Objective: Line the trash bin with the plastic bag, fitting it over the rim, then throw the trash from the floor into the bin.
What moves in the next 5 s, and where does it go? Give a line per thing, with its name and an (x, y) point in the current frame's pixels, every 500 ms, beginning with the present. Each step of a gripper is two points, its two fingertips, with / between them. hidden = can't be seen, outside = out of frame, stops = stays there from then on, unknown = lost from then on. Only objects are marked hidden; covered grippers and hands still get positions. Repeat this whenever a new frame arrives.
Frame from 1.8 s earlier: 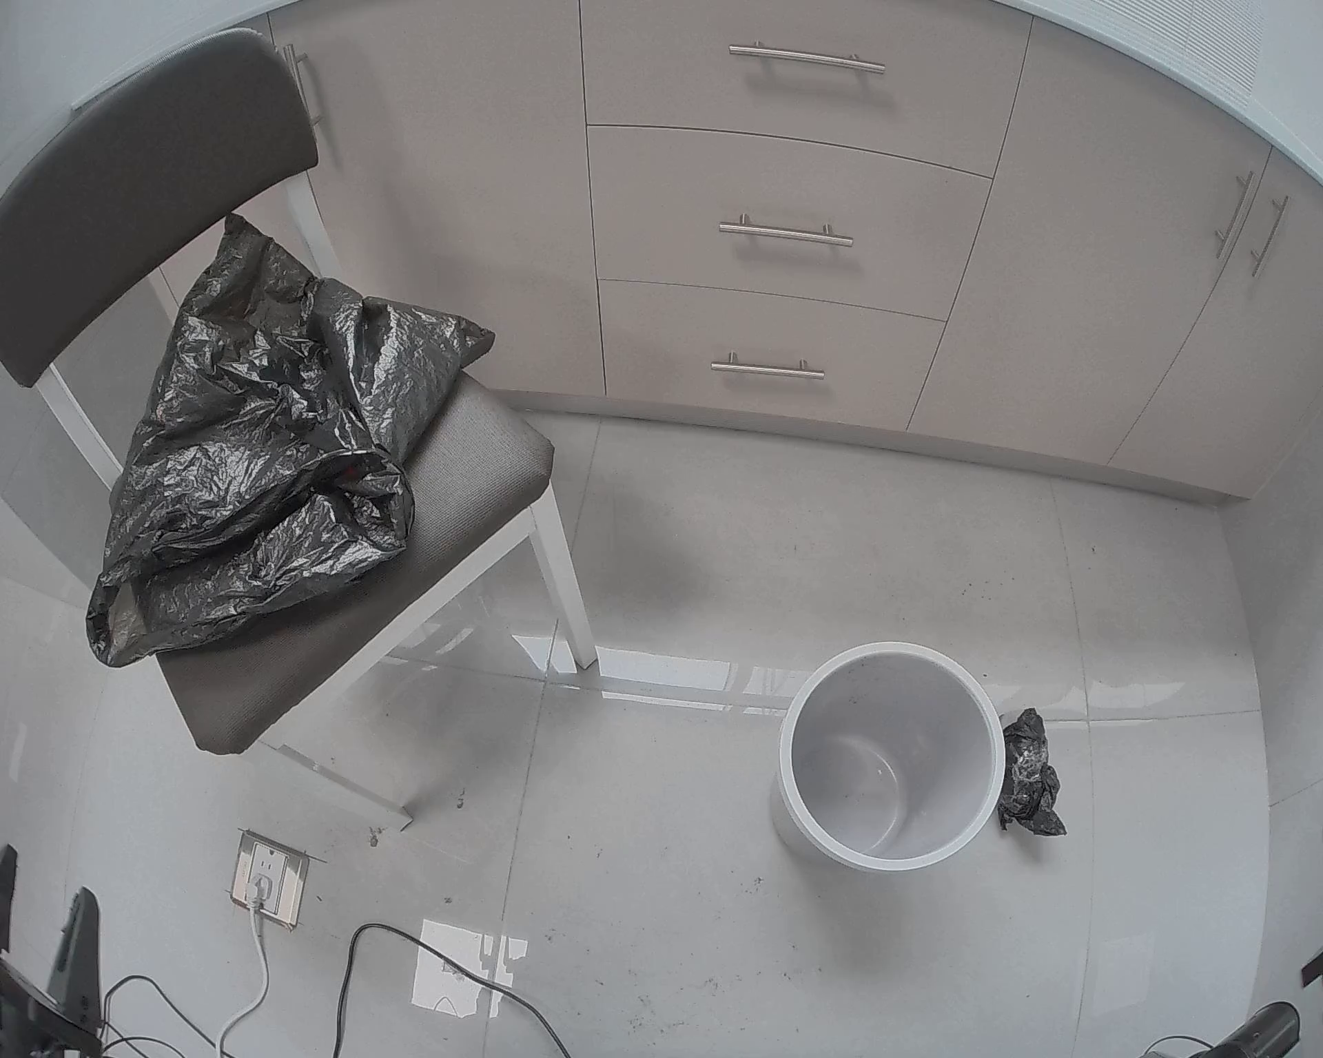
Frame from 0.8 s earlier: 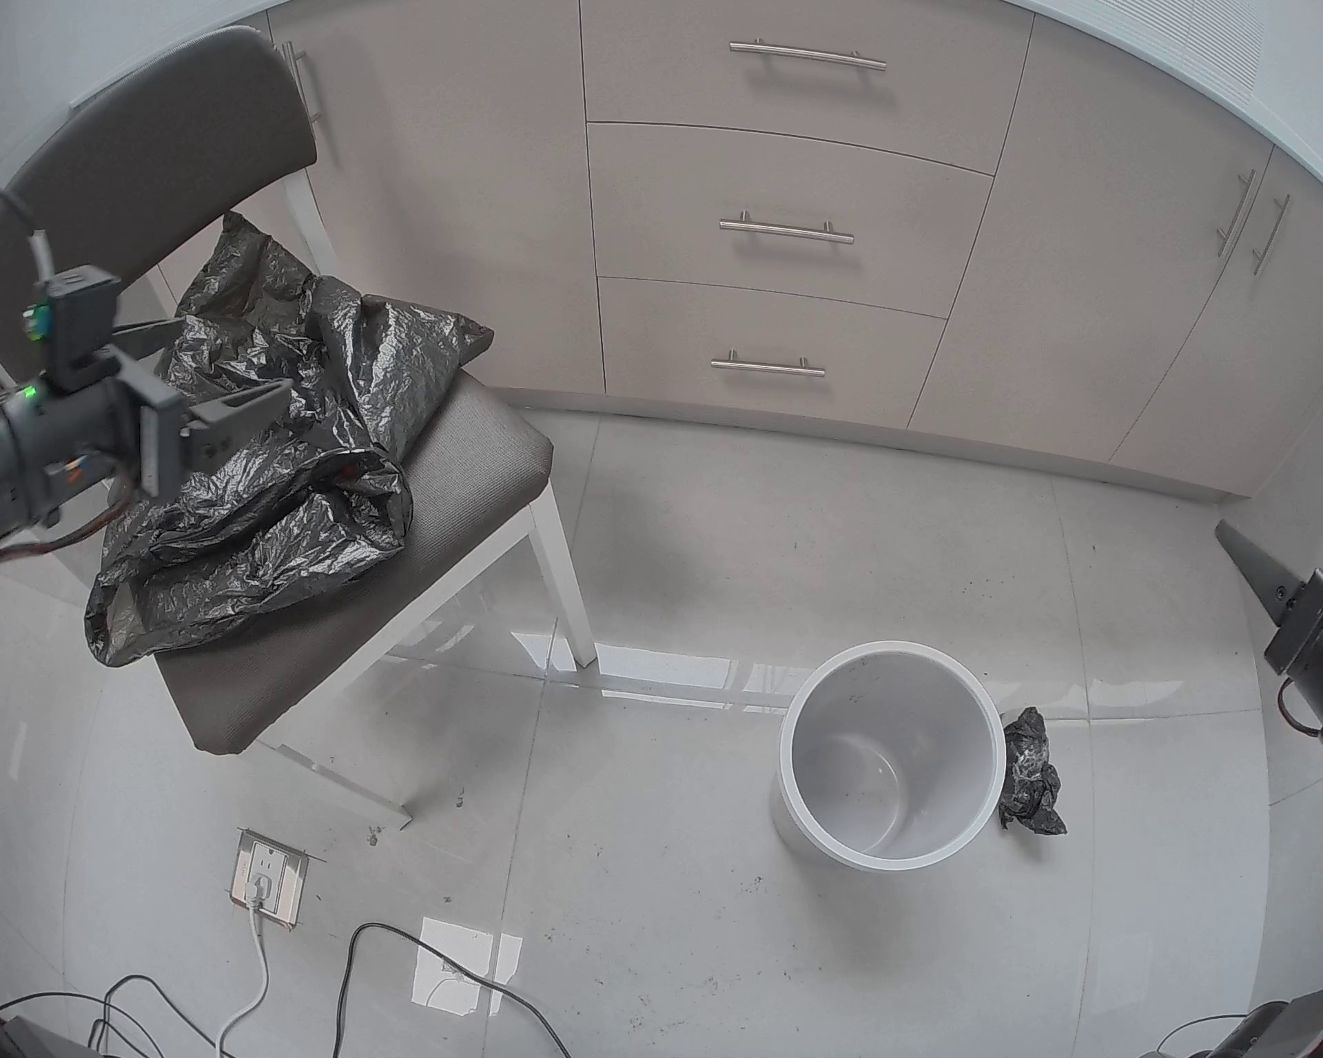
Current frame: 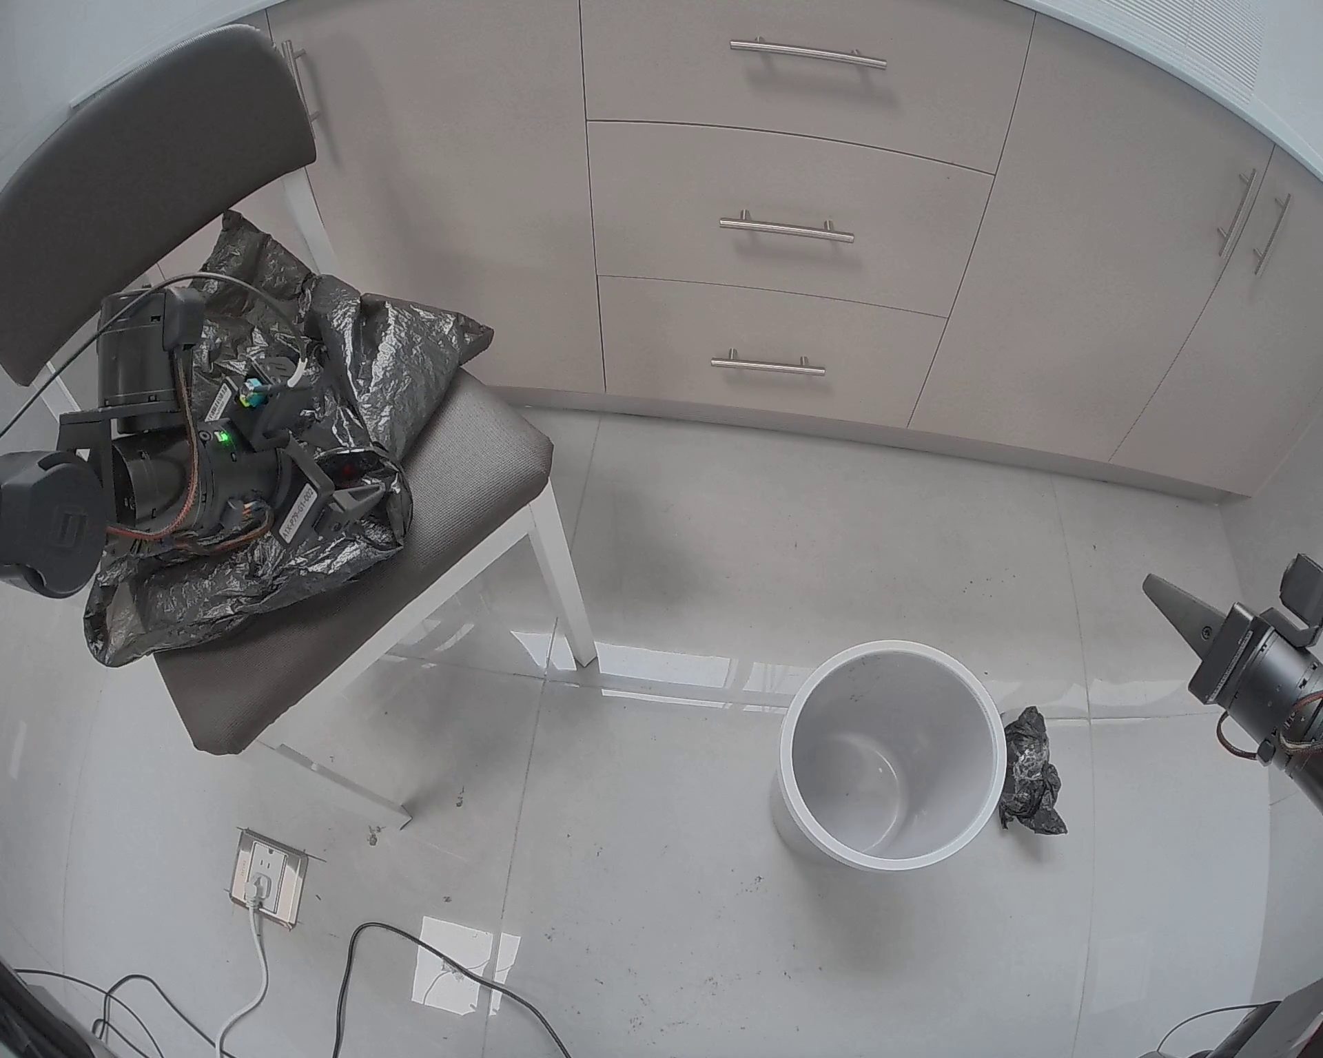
large black plastic bag: (273, 446) (273, 446) (273, 446) (271, 446) (297, 440) (337, 451) (587, 490) (751, 525) (729, 542) (734, 546) (743, 536)
robot's left gripper: (300, 408)/(377, 494) (290, 431)/(360, 518) (299, 415)/(371, 497) (314, 433)/(370, 497) (388, 449)/(392, 450) (417, 402)/(420, 398) (727, 367)/(732, 362) (769, 371)/(773, 365) (770, 404)/(775, 398) stops
robot's right gripper: (1151, 576)/(1154, 577) (1145, 582)/(1147, 583) (1144, 584)/(1146, 585) (1143, 576)/(1145, 578) (1142, 579)/(1144, 580) (1118, 616)/(1120, 616) (1045, 684)/(1049, 683) (921, 722)/(979, 694) (783, 718)/(901, 664) (786, 700)/(902, 654) (786, 639)/(887, 612)

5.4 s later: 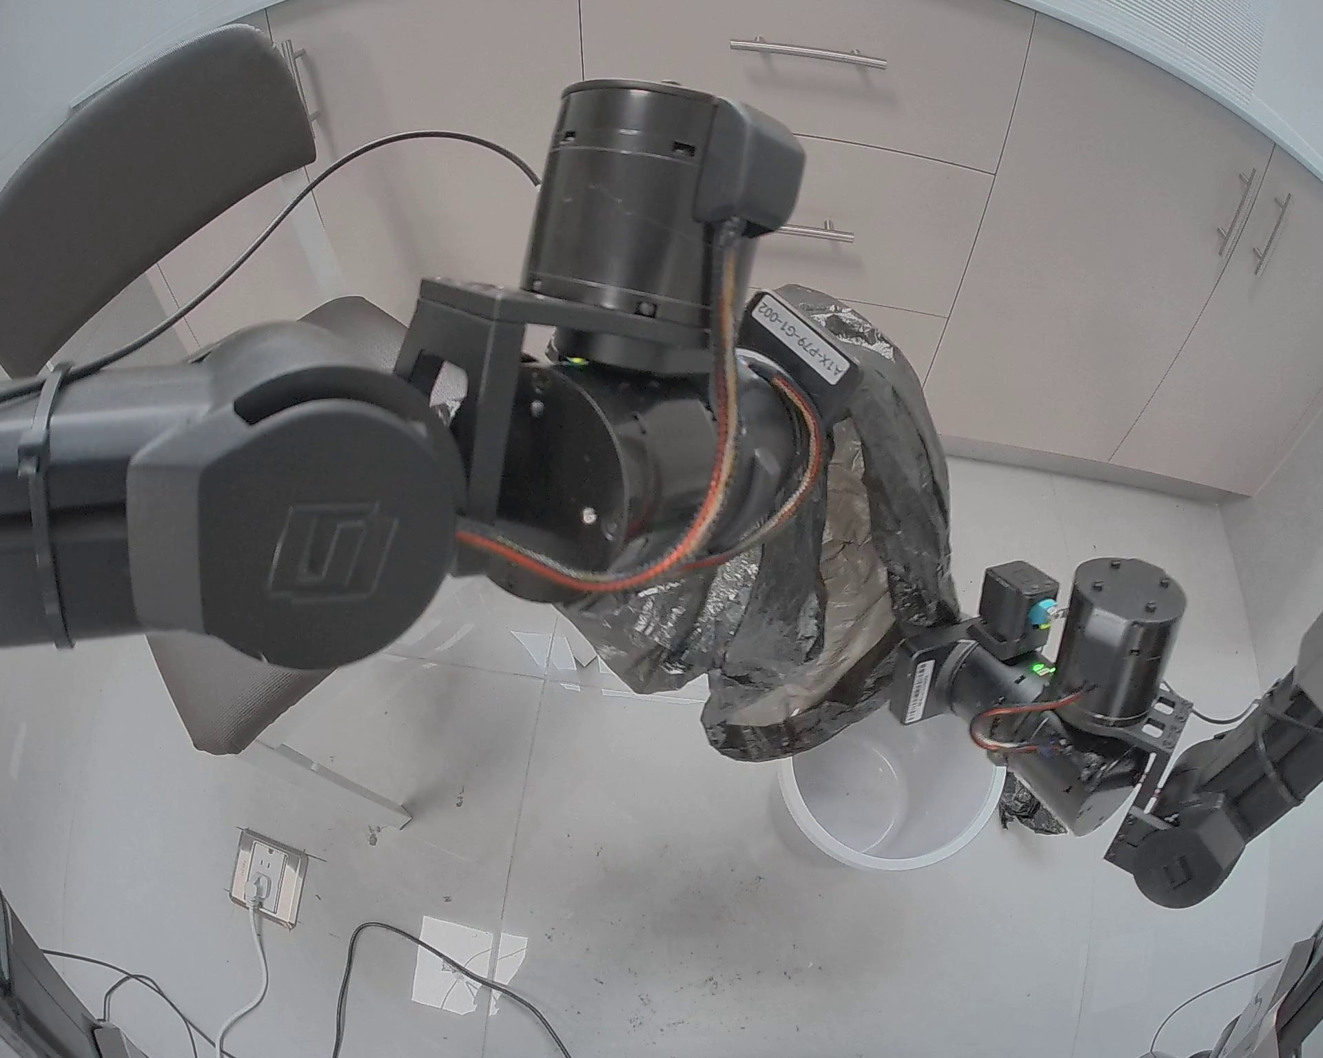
large black plastic bag: (765, 529) (918, 594) (1041, 649) (1046, 660) (1038, 672) (977, 686) (915, 699) (891, 709) (892, 717) stops
robot's left gripper: (805, 433)/(810, 427) (871, 526)/(877, 521) (907, 628)/(913, 624) (931, 627)/(937, 623) (893, 610)/(898, 606) (810, 639)/(815, 637) (775, 691)/(780, 690) (743, 705)/(747, 704) (744, 684)/(748, 683) stops
robot's right gripper: (900, 593)/(906, 591) (1043, 554)/(1050, 553) (1229, 477)/(1234, 477) (1266, 471)/(1270, 472) (1159, 544)/(1164, 544) (1039, 580)/(1044, 579) (1001, 657)/(1006, 656) (978, 687)/(983, 687) (978, 789)/(983, 788) (969, 785)/(975, 783) (937, 798)/(986, 785)

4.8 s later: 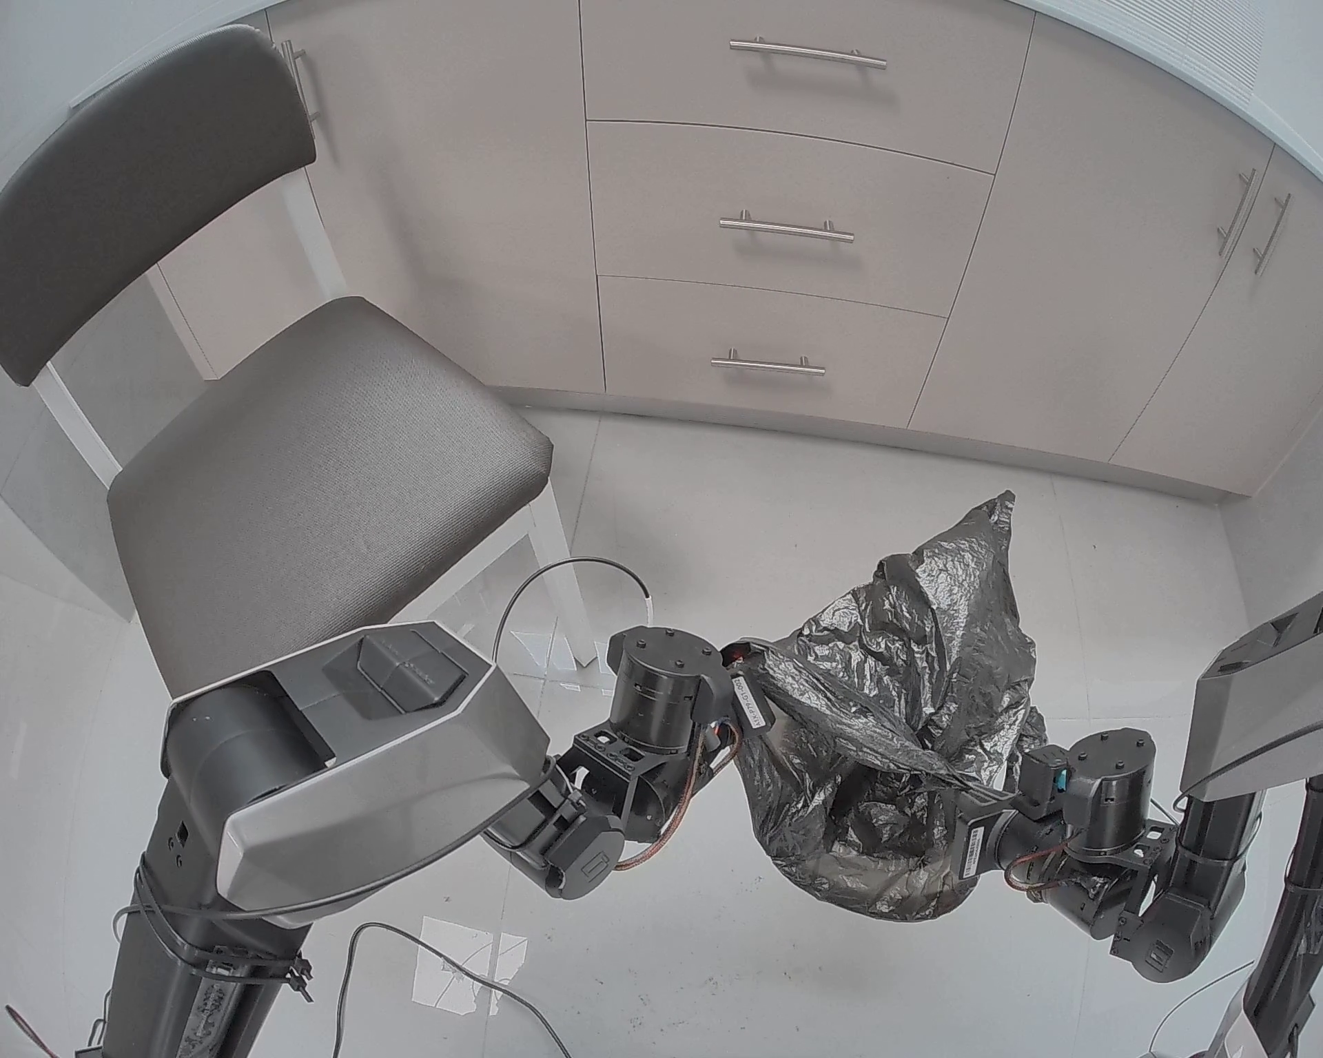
large black plastic bag: (893, 727) (895, 721) (895, 721) (892, 721) (888, 723) (882, 733) (874, 747) (872, 754) stops
robot's right gripper: (961, 787)/(966, 786) (933, 793)/(1027, 768) (971, 687)/(1062, 684) (956, 545)/(1045, 566) (931, 559)/(1015, 578) (946, 608)/(950, 609) (915, 689)/(919, 689) (907, 701)/(911, 702) (908, 703)/(912, 704) (901, 710)/(904, 711) (868, 721)/(909, 726)

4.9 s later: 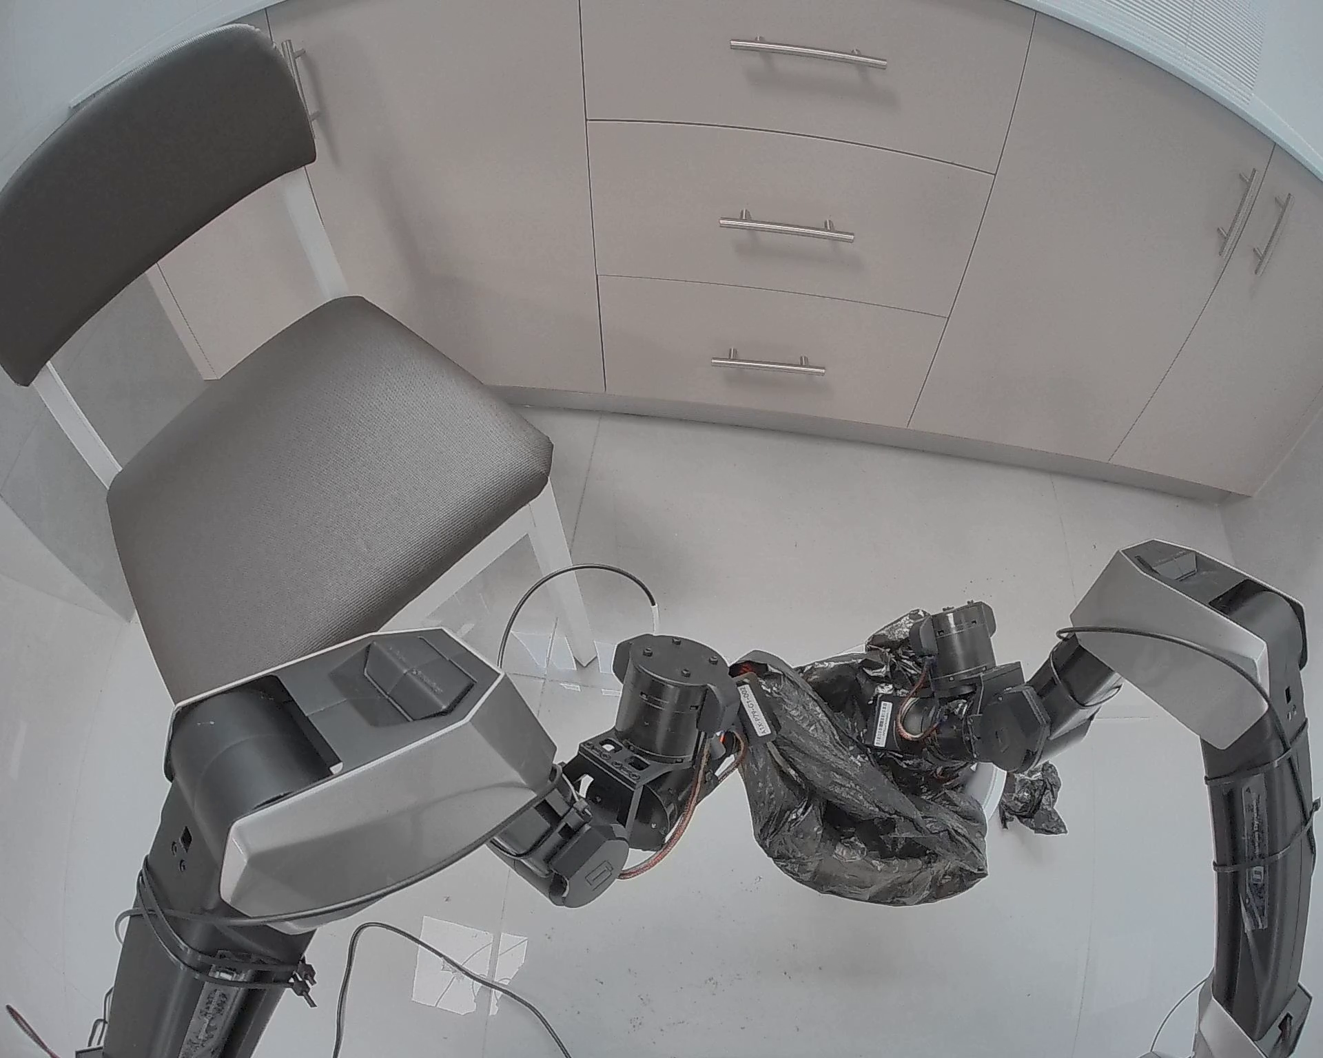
large black plastic bag: (868, 760) (868, 758) (868, 760) (868, 760) (866, 763) (860, 772) (853, 784) stops
robot's right gripper: (883, 722)/(896, 724) (873, 717)/(955, 731) (925, 631)/(1006, 657) (918, 593)/(994, 622) (916, 624)/(993, 649) (889, 661)/(968, 684) (883, 663)/(963, 685) (869, 665)/(953, 685) (840, 714)/(924, 730) (840, 738)/(923, 753) (906, 724)/(994, 732)

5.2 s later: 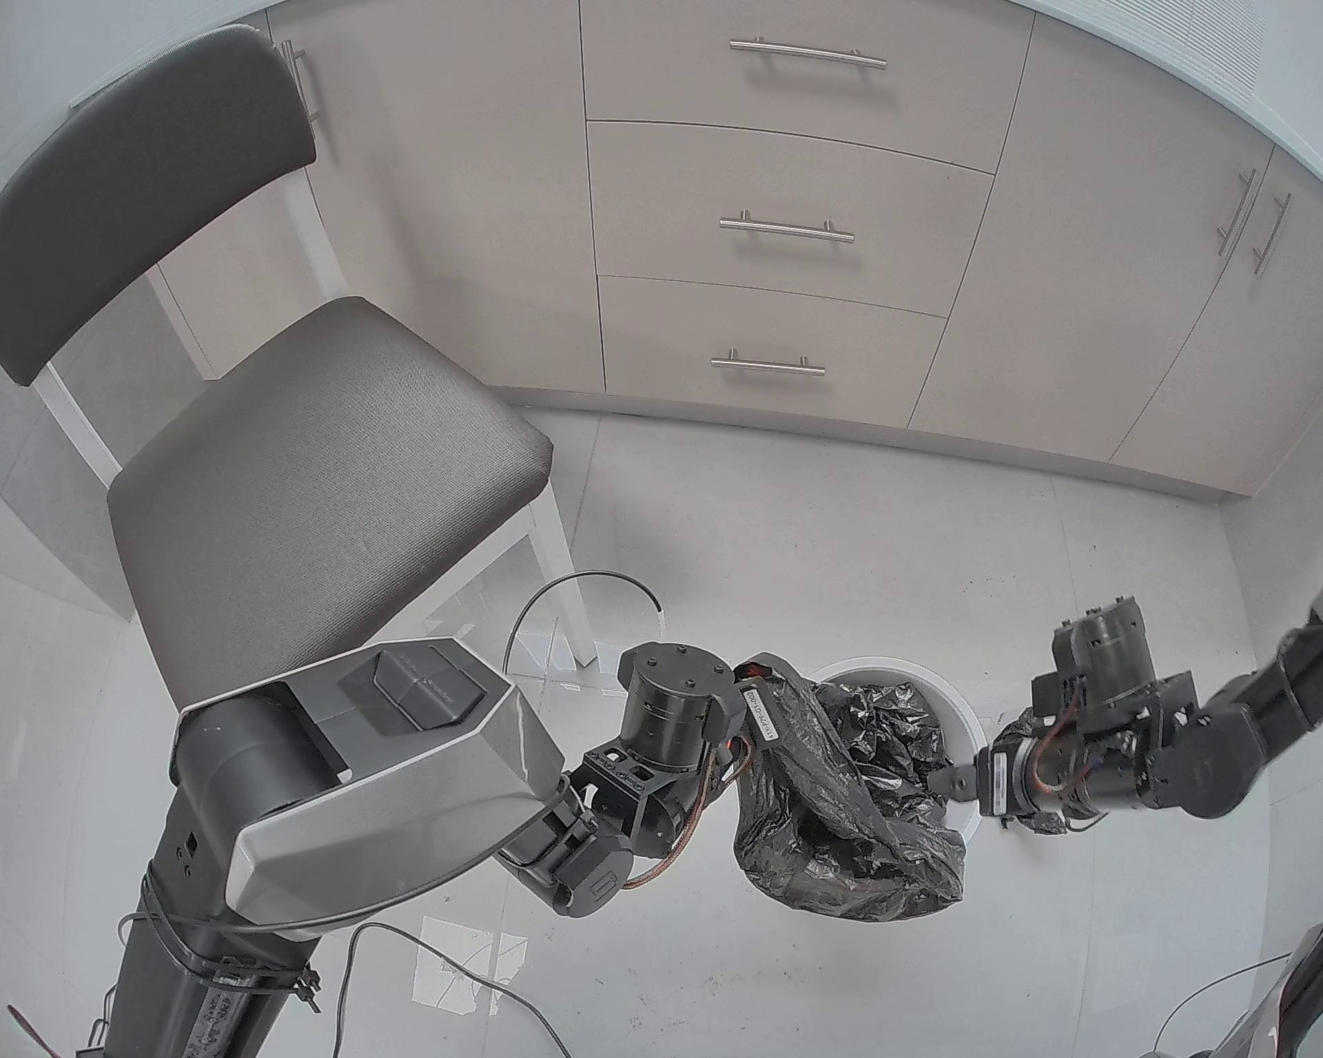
large black plastic bag: (848, 791) (848, 791) (848, 791) (849, 791) (854, 791) (873, 787) (880, 778) stops
robot's left gripper: (745, 689)/(749, 688) (745, 689)/(748, 688) (746, 690)/(749, 688) (746, 691)/(750, 690) (753, 690)/(757, 689) (784, 714)/(789, 713) (779, 707)/(783, 707) (757, 687)/(762, 687) stops
robot's right gripper: (936, 778)/(1028, 763) (899, 886)/(996, 841) (874, 857)/(969, 824) (879, 816)/(973, 791) (911, 746)/(1005, 736) (939, 699)/(1029, 703) (938, 679)/(1020, 691) (938, 656)/(1009, 683) (951, 640)/(1020, 670) (951, 629)/(1020, 661) (950, 627)/(1016, 661)

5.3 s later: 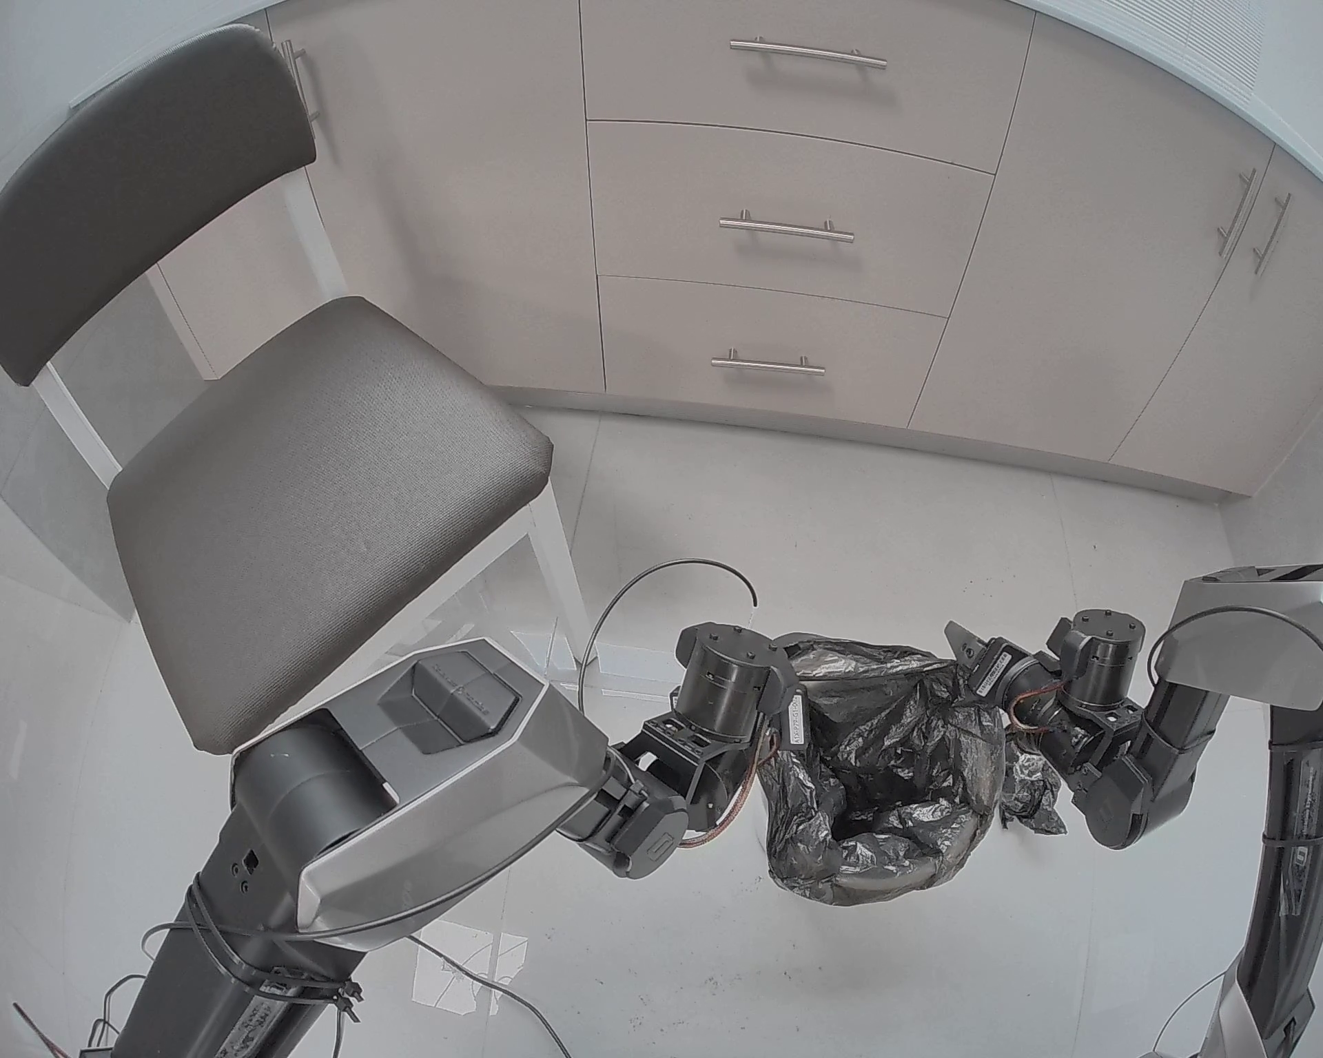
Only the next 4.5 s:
robot's left gripper: (763, 686)/(768, 686) (718, 691)/(819, 692) (676, 677)/(776, 672) (672, 681)/(771, 675) (668, 678)/(766, 670) (671, 675)/(770, 667) (671, 675)/(770, 665) (669, 676)/(768, 666) (666, 687)/(764, 678) (651, 703)/(747, 695)
robot's right gripper: (954, 624)/(1019, 658) (948, 627)/(1013, 661) (945, 628)/(1011, 662) (924, 646)/(991, 673) (909, 667)/(990, 664) (907, 653)/(991, 642) (894, 669)/(978, 658) (906, 648)/(988, 644) (914, 632)/(994, 631) (916, 623)/(995, 624)

